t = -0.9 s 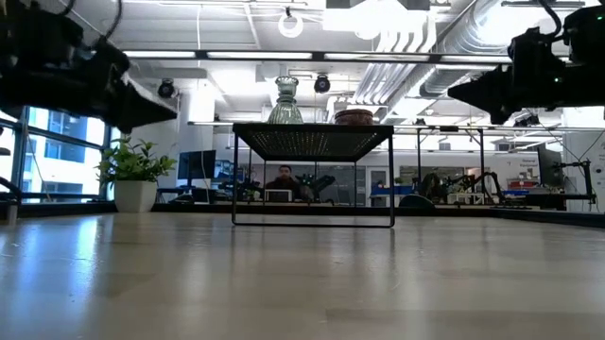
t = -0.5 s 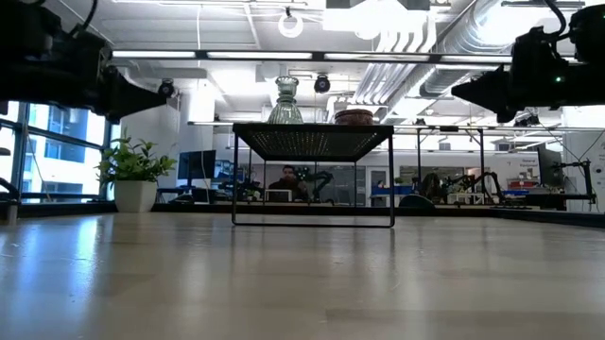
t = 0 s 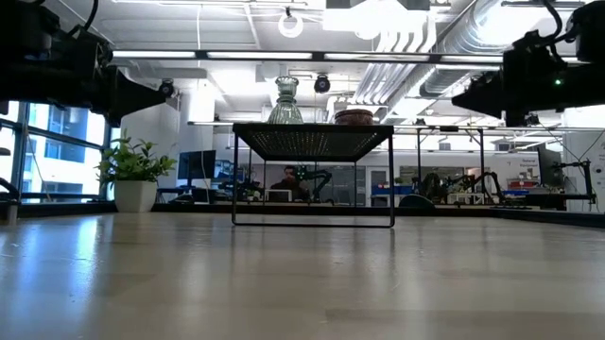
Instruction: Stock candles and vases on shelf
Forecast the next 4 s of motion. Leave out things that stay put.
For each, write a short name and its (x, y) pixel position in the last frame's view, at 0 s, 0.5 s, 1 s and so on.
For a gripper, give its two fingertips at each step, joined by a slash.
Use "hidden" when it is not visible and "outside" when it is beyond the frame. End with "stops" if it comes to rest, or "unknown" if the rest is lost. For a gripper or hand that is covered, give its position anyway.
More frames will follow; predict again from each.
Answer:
robot's right gripper: (452, 101)/(452, 101) (457, 111)/(457, 111) stops

